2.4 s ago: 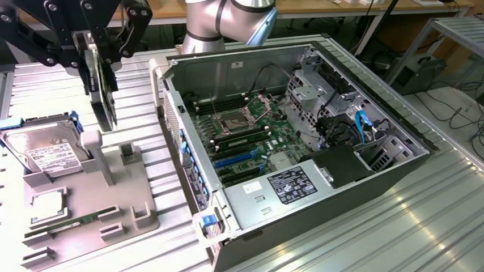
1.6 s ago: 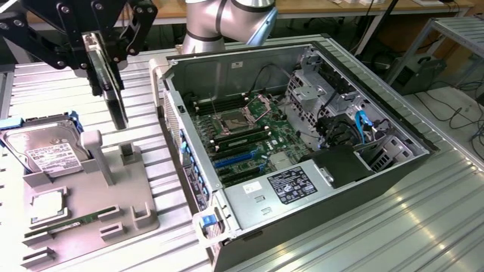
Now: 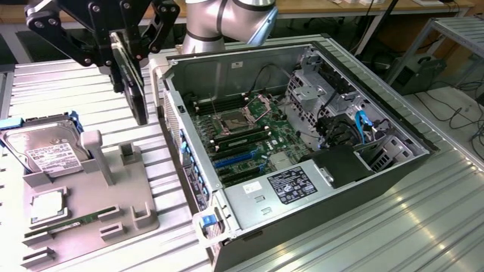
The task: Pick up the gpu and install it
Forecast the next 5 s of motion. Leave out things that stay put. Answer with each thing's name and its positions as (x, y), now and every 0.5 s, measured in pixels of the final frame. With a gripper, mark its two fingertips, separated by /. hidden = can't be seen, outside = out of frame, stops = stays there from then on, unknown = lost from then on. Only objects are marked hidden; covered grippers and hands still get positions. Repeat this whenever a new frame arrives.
graphics card with fan: (129, 82) (136, 80) (142, 79) (146, 78) (151, 78) (156, 77) (160, 76) (165, 75) (169, 75) (173, 74) (177, 73)
gripper: (137, 84)/(122, 87) (143, 83)/(128, 87) (148, 82)/(133, 86) (152, 82)/(137, 85) (156, 81)/(141, 84) (159, 80)/(145, 84) (163, 80)/(149, 83) (167, 79)/(153, 83) (170, 79)/(157, 82) (174, 78)/(161, 82) (178, 78)/(165, 81)

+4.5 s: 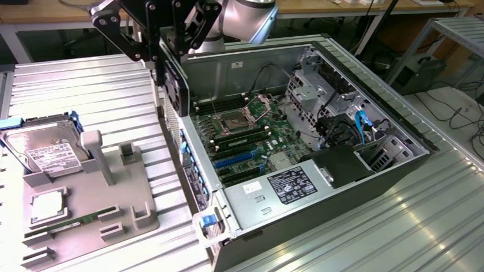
graphics card with fan: (173, 74) (177, 73) (182, 73) (186, 72) (190, 71) (195, 71) (201, 70) (206, 69) (210, 69) (214, 68) (218, 67)
gripper: (174, 78)/(161, 82) (178, 78)/(165, 81) (182, 77)/(169, 81) (186, 77)/(173, 80) (190, 76)/(177, 79) (195, 76)/(182, 79) (201, 75)/(189, 78) (205, 74)/(193, 77) (209, 74)/(198, 77) (213, 73)/(201, 76) (217, 73)/(205, 76)

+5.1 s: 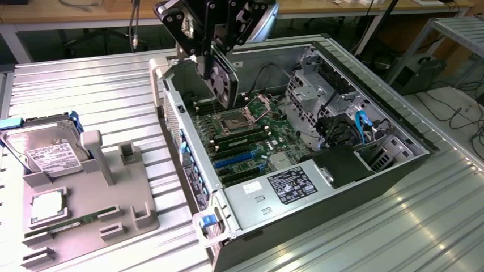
graphics card with fan: (219, 67) (223, 66) (228, 66) (232, 65) (236, 64) (240, 64) (244, 63) (249, 63) (255, 62) (260, 61) (265, 60)
gripper: (218, 72)/(206, 75) (223, 72)/(212, 75) (227, 71)/(216, 74) (232, 71)/(221, 74) (236, 70)/(225, 73) (239, 70)/(229, 72) (244, 69)/(233, 72) (248, 69)/(237, 71) (253, 68)/(243, 71) (258, 67)/(248, 70) (263, 67)/(253, 69)

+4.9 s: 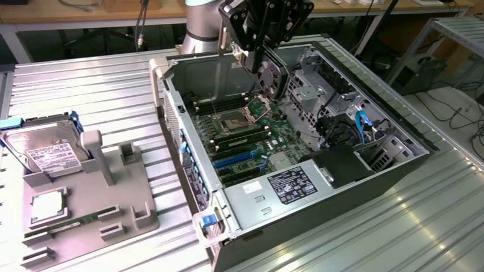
graphics card with fan: (265, 60) (267, 60) (269, 60) (274, 59) (280, 58) (288, 57) (295, 56) (301, 55) stops
gripper: (262, 67)/(252, 69) (266, 67)/(256, 69) (268, 67)/(258, 69) (272, 67)/(262, 69) (279, 66)/(269, 68) (286, 65)/(277, 67) (292, 64)/(283, 66) (300, 63)/(291, 65) stops

